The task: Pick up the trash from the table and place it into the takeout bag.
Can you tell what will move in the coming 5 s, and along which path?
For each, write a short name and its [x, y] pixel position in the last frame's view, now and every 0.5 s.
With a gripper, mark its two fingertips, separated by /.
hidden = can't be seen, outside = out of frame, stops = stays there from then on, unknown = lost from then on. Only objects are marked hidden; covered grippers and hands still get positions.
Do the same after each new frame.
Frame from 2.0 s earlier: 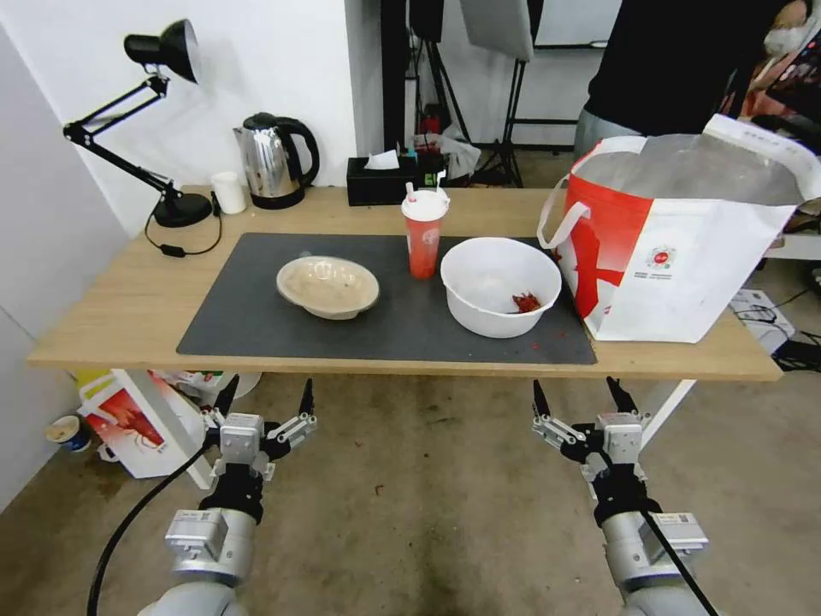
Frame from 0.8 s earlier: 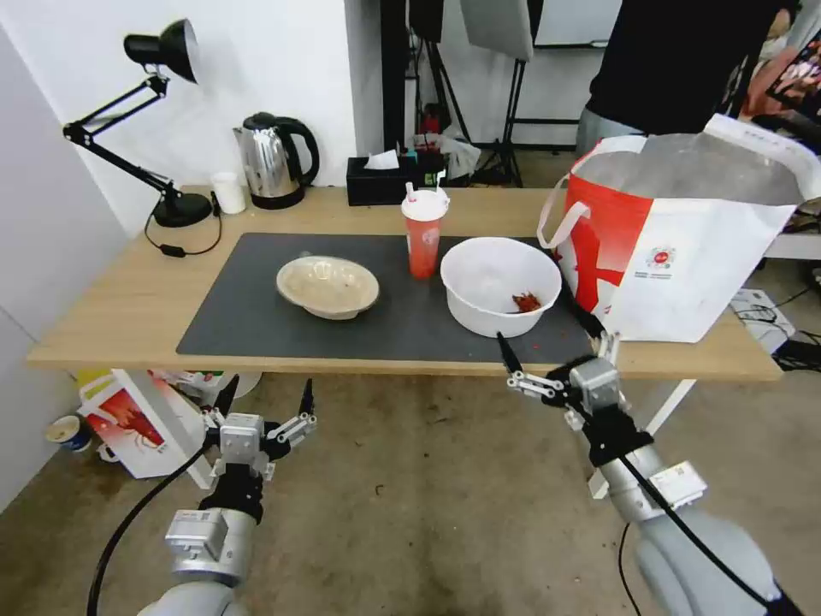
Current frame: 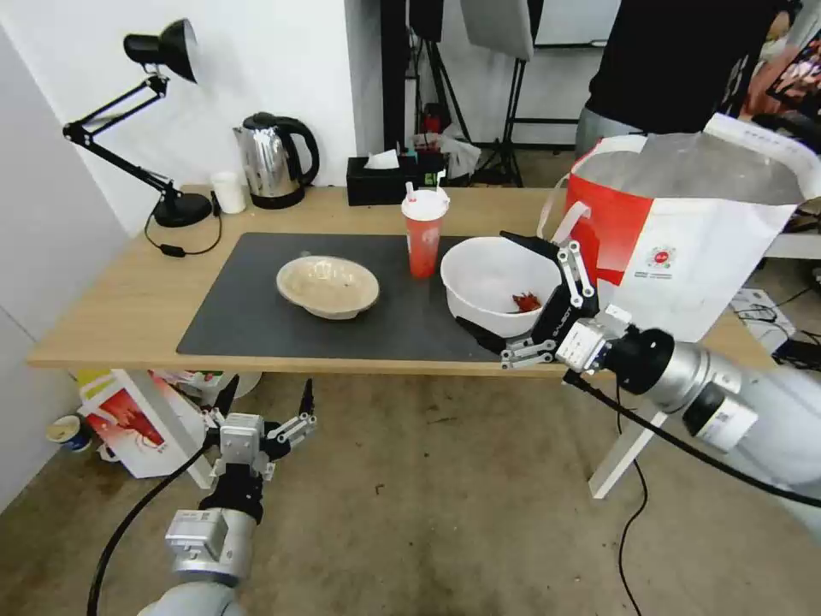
robot's right gripper: [500, 236]/[458, 319] [495, 242]/[461, 327] [491, 260]/[465, 343] [495, 274]/[473, 348] [496, 252]/[471, 317] [486, 239]/[463, 300] [482, 238]/[456, 290] [487, 236]/[458, 280] [507, 225]/[475, 267] [500, 233]/[468, 273] [494, 261]/[462, 298]

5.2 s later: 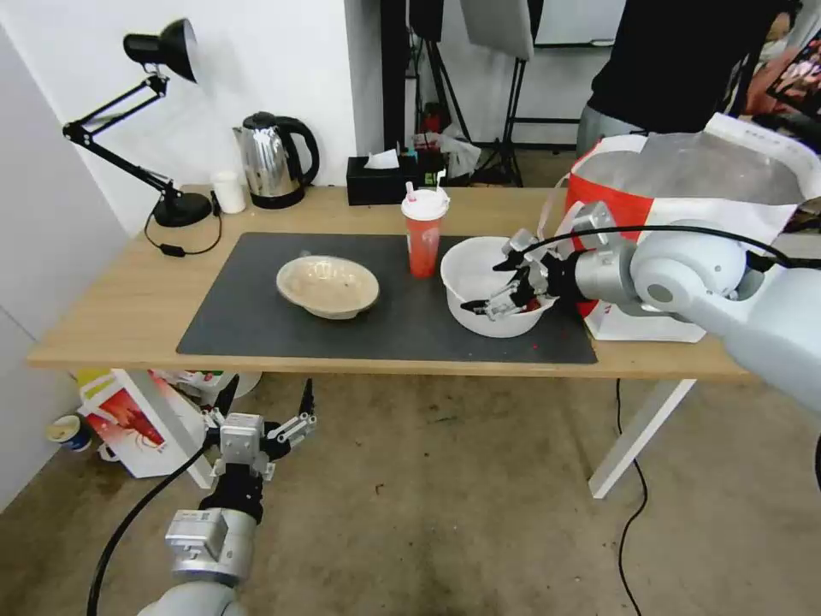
robot's right gripper: [492, 269]/[461, 305] [491, 284]/[461, 319] [488, 291]/[457, 323] [491, 282]/[460, 312] [489, 279]/[460, 311] [487, 297]/[460, 332] [494, 294]/[467, 328] [498, 289]/[470, 323] [501, 289]/[474, 322] [497, 291]/[473, 322] [488, 299]/[478, 312]

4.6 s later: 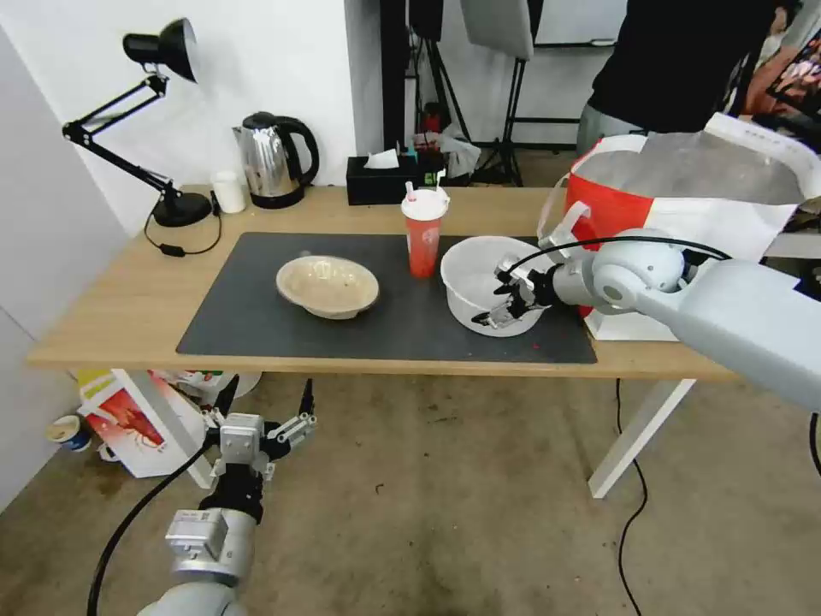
white plastic bowl: [500, 285] [512, 279] [519, 276] [509, 267] [487, 257] [466, 272] [451, 271] [466, 225] [481, 181] [518, 133] [560, 83]
robot's right gripper: [495, 293]/[473, 320] [488, 301]/[480, 310] [486, 303]/[486, 303] [482, 297]/[482, 297] [457, 273]/[457, 273] [436, 299]/[435, 299] [418, 298]/[418, 298] [429, 249]/[428, 249] [434, 233]/[434, 234] [446, 179]/[445, 180] [498, 91]/[498, 91]

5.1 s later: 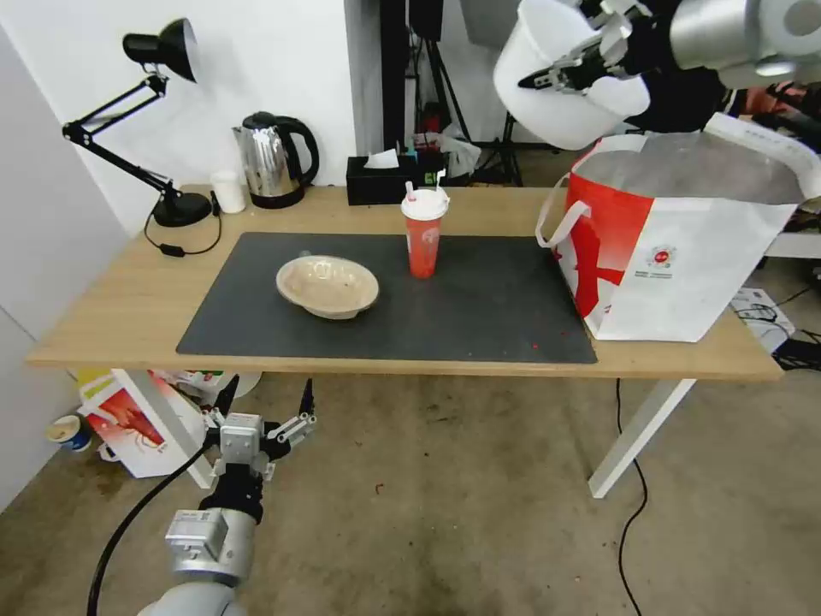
white plastic bowl: [568, 73] [600, 99] [632, 125] [665, 151] [663, 178] hidden hidden hidden hidden hidden hidden
robot's right gripper: [520, 82]/[520, 83] [570, 81]/[570, 81] [617, 105]/[617, 105] [622, 151]/[622, 152] [623, 168]/[621, 169] [645, 153]/[613, 169] [662, 122]/[611, 147] [658, 19]/[593, 34] [625, 89]/[550, 96] [756, 115]/[651, 115] [774, 221]/[670, 210]

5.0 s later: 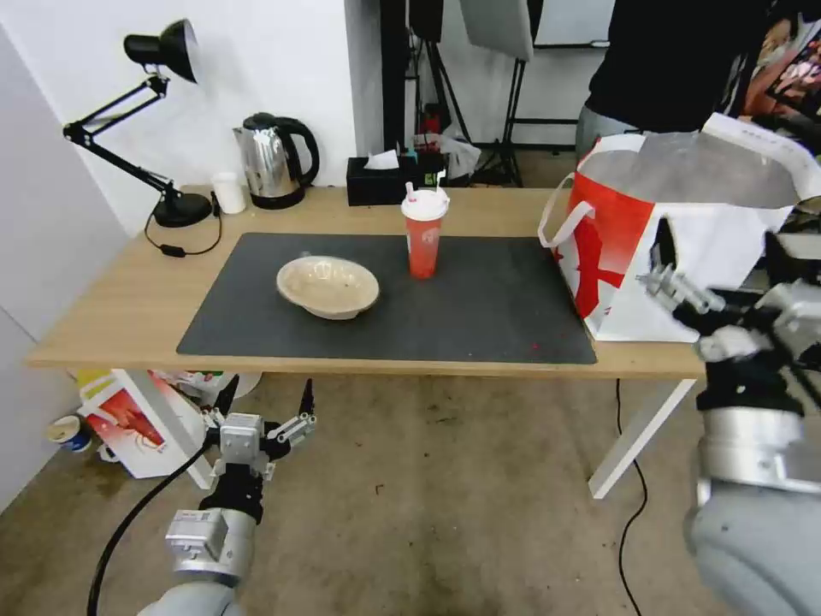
robot's right gripper: [774, 221]/[670, 210] [714, 298]/[625, 285] [693, 327]/[607, 317] [661, 360]/[581, 355] [651, 382]/[574, 376] [649, 389]/[572, 382] [642, 393]/[567, 385] [641, 397]/[565, 389] [641, 396]/[565, 389] [588, 328]/[517, 338] [526, 258]/[462, 285]

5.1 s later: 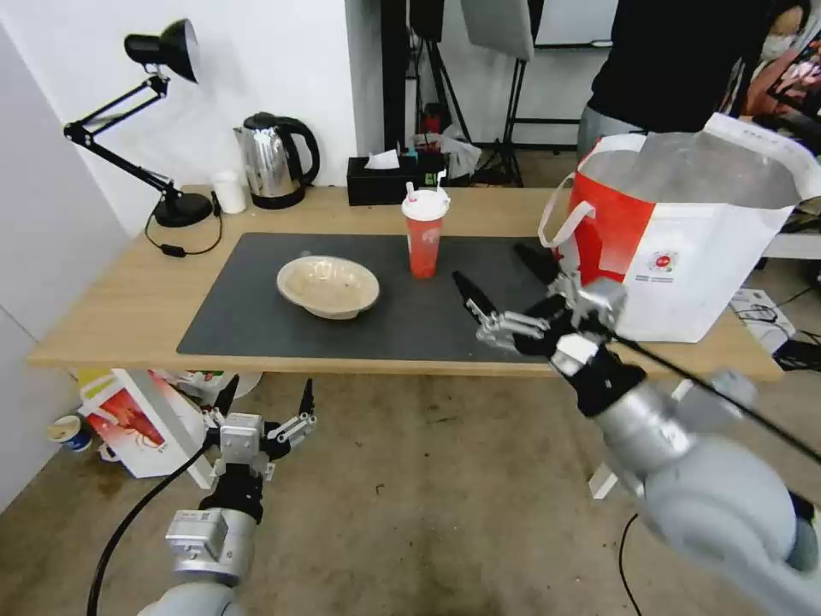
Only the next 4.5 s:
robot's right gripper: [510, 244]/[453, 270] [473, 204]/[421, 222] [503, 203]/[449, 215] [490, 210]/[439, 218] [480, 212]/[431, 220] [471, 218]/[424, 225] [465, 220]/[420, 226] [456, 222]/[411, 228] [449, 222]/[406, 228] [448, 221]/[405, 225]

